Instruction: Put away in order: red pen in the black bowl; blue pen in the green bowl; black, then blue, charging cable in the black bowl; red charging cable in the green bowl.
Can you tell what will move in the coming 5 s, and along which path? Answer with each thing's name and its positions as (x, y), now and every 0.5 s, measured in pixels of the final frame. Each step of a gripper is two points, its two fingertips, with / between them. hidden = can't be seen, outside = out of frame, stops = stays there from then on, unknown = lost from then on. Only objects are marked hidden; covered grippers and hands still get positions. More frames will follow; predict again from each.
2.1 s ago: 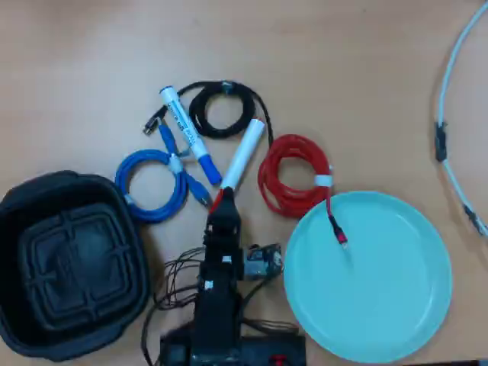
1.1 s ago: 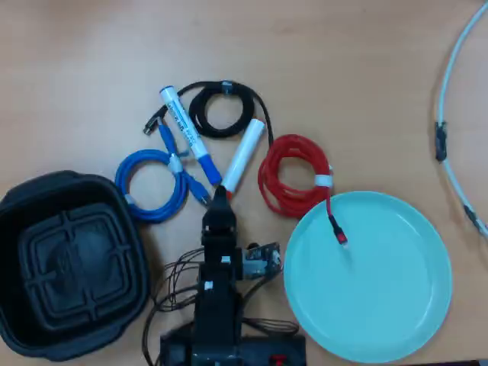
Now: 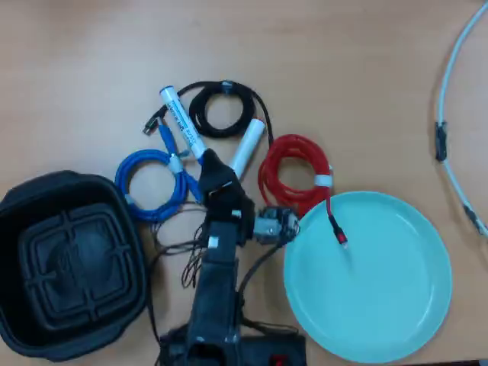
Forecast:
white marker with red cap: (237, 165) (237, 165) (237, 165) (237, 165) (237, 165) (237, 165) (239, 165) (224, 169) (204, 173) (184, 178) (111, 228)
black robot gripper: (207, 150)/(211, 149) (209, 140)/(230, 145) (215, 145)/(248, 151) (216, 145)/(251, 151) (221, 148)/(254, 156) (223, 149)/(255, 156) (235, 150)/(253, 156) (222, 154)/(237, 161) (203, 158)/(218, 168) (184, 163)/(198, 174) (108, 209)/(124, 214)

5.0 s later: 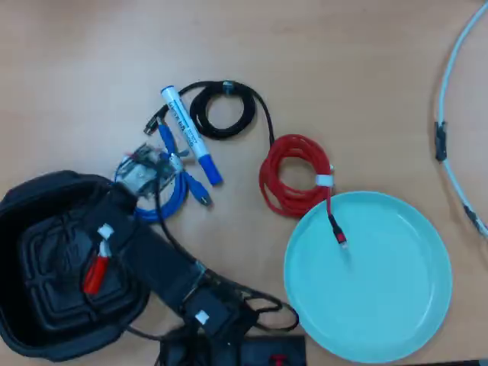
white marker with red cap: (111, 228) (67, 252) (60, 255) (72, 263) (79, 267) stops
black robot gripper: (108, 209)/(124, 214) (61, 235)/(79, 237) (54, 241)/(70, 242) (51, 246)/(81, 241) (49, 247)/(87, 238) (88, 212)/(122, 203) (143, 167)/(174, 161) (168, 143)/(199, 139) (171, 138)/(201, 133) stops

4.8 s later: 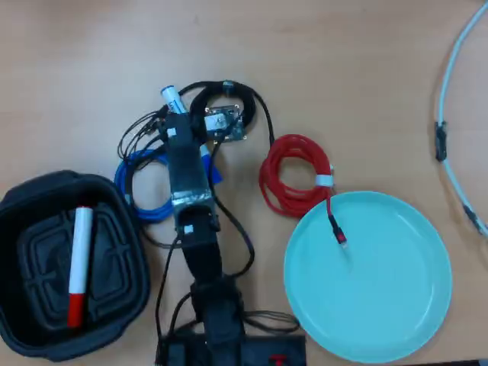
white marker with blue cap: (191, 135) (192, 133) (177, 134) (171, 134) (230, 163) (295, 204) (343, 245) (348, 254) (350, 256) (347, 260) (343, 263)
black robot gripper: (169, 139)/(198, 133) (172, 138)/(197, 131) (172, 141)/(186, 133) (170, 143)/(183, 132) (231, 172)/(243, 162) (293, 213)/(307, 205) (337, 253)/(353, 248) (342, 260)/(358, 257) (344, 259)/(361, 257) (349, 244)/(365, 249) (354, 229)/(368, 242)

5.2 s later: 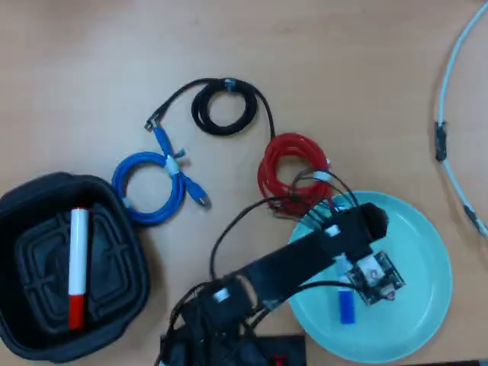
coiled black cable: (220, 107) (220, 107) (220, 107) (220, 107) (220, 107) (218, 109) (217, 111) (215, 114) (210, 98) (204, 77) (134, 72)
black robot gripper: (356, 223)/(370, 239) (289, 172)/(305, 181) (222, 153)/(240, 155) (201, 148)/(220, 148) (199, 123)/(221, 123) (202, 122)/(221, 122) (205, 128)/(219, 128) (208, 134)/(218, 134) (203, 121)/(212, 120) (197, 103)/(205, 102) (137, 107)/(146, 104)

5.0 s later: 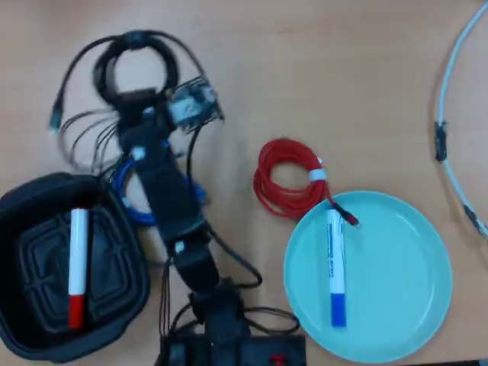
coiled black cable: (134, 72) (58, 146) (37, 186) (44, 207) (57, 227) (78, 242) (84, 249) (79, 251) stops
black robot gripper: (137, 107)/(146, 104) (75, 181)/(81, 175) (51, 221)/(55, 213) (55, 242)/(59, 234) (68, 260)/(71, 252) (92, 273)/(95, 265) (99, 282)/(103, 269) (86, 289)/(92, 269) (78, 266)/(87, 247) (105, 203)/(121, 190) (154, 145)/(174, 138)

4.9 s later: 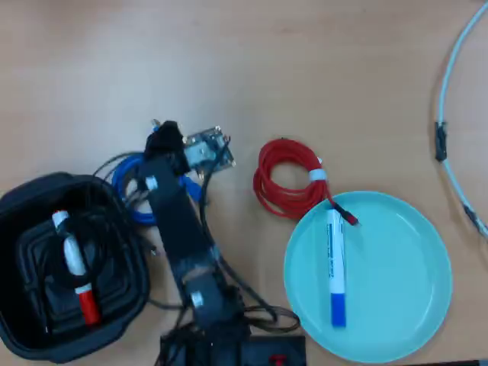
coiled blue cable: (155, 184) (155, 184) (155, 184) (153, 188) (157, 188) (171, 186) (196, 190) (251, 208) (283, 225) (309, 242) (336, 258)
black robot gripper: (155, 141)/(174, 135) (149, 159)/(172, 150) (149, 167)/(176, 157) (156, 167)/(172, 160) (167, 162)/(177, 159) (180, 158)/(189, 156) (200, 159)/(210, 159) (256, 179)/(265, 183) (292, 201)/(300, 207) (324, 223)/(330, 231) (356, 246)/(360, 255)

